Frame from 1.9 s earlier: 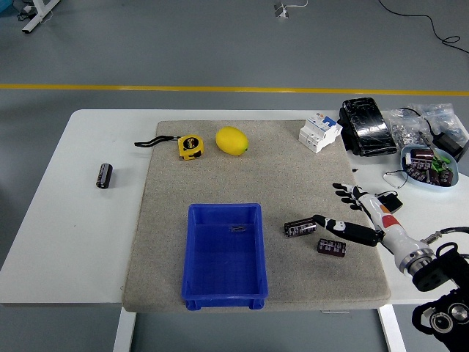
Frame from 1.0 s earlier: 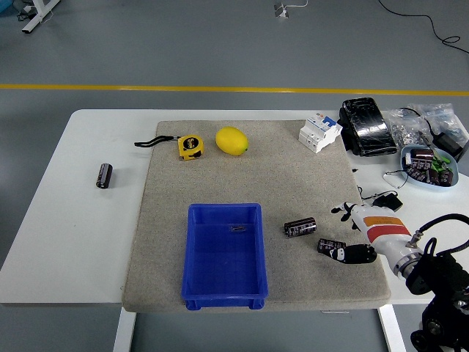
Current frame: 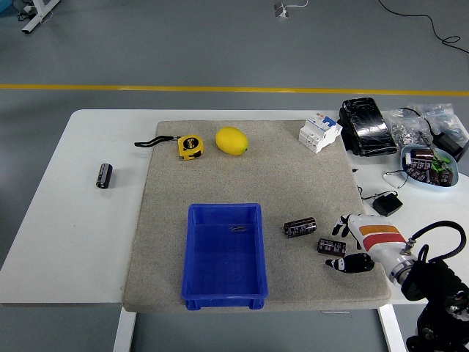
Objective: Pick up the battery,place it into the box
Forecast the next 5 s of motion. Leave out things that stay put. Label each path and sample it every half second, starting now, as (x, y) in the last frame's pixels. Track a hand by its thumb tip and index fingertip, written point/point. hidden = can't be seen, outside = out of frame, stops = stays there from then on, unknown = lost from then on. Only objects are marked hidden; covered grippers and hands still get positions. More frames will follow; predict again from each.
five-fingered robot hand: (326, 262)/(333, 234) (327, 260)/(332, 235) (325, 259)/(329, 235) (330, 252)/(331, 234) (329, 252)/(331, 233) (328, 255)/(329, 236) (328, 256)/(330, 237) (329, 256)/(331, 238) (328, 257)/(330, 238) (322, 255)/(325, 237) (319, 259)/(322, 240)

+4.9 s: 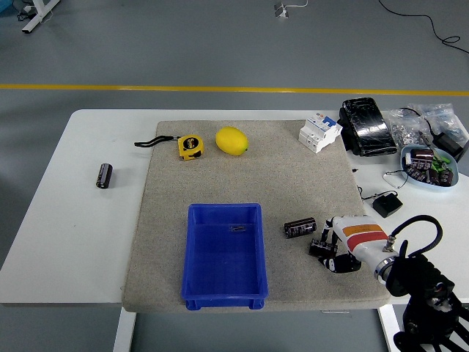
five-fingered robot hand: (320, 259)/(322, 241) (317, 257)/(320, 238) (315, 255)/(318, 237) (310, 254)/(313, 236) (307, 255)/(311, 238) (307, 257)/(312, 239) (309, 257)/(313, 239) stops

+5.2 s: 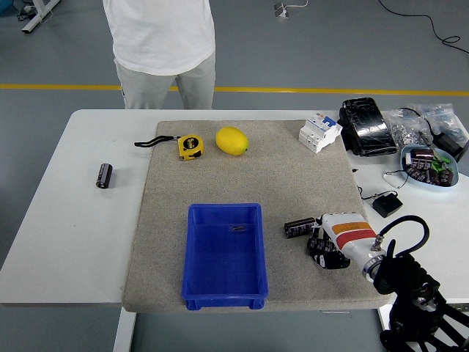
black cylindrical battery: (321, 246) (320, 243) (314, 232) (290, 219) (254, 235) (227, 285) stops
five-fingered robot hand: (313, 256)/(314, 238) (311, 252)/(313, 234) (305, 240)/(307, 223) (281, 229)/(281, 211) (239, 238)/(236, 221) (210, 255)/(205, 236) (235, 223)/(232, 202) (277, 225)/(273, 202) (288, 231)/(285, 208) (295, 230)/(290, 214) (299, 227)/(294, 217)

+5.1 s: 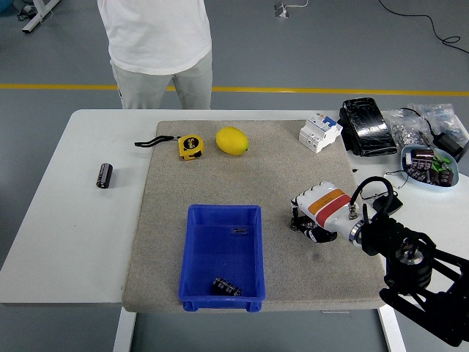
black cylindrical battery: (306, 222) (308, 223) (309, 222) (309, 222) (310, 224) (308, 218) (299, 208) (268, 214) (235, 260) (230, 268) (245, 257)
five-fingered robot hand: (299, 227)/(295, 217) (300, 227)/(298, 217) (307, 235)/(298, 215) (307, 232)/(300, 213) (309, 229)/(303, 219) (309, 225)/(301, 214) (301, 215)/(293, 203) (272, 221)/(262, 208) (241, 264)/(227, 252) (234, 273)/(211, 252) (253, 218)/(224, 175)

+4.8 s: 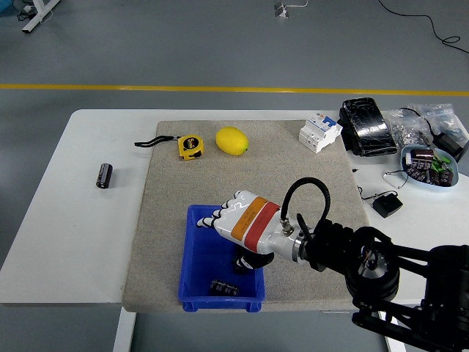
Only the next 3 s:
five-fingered robot hand: (237, 262)/(197, 224) (277, 153)/(265, 101) (333, 154)/(355, 103) (386, 154)/(373, 119) (422, 143)/(399, 136) (437, 140)/(412, 139) (441, 141)/(414, 137)

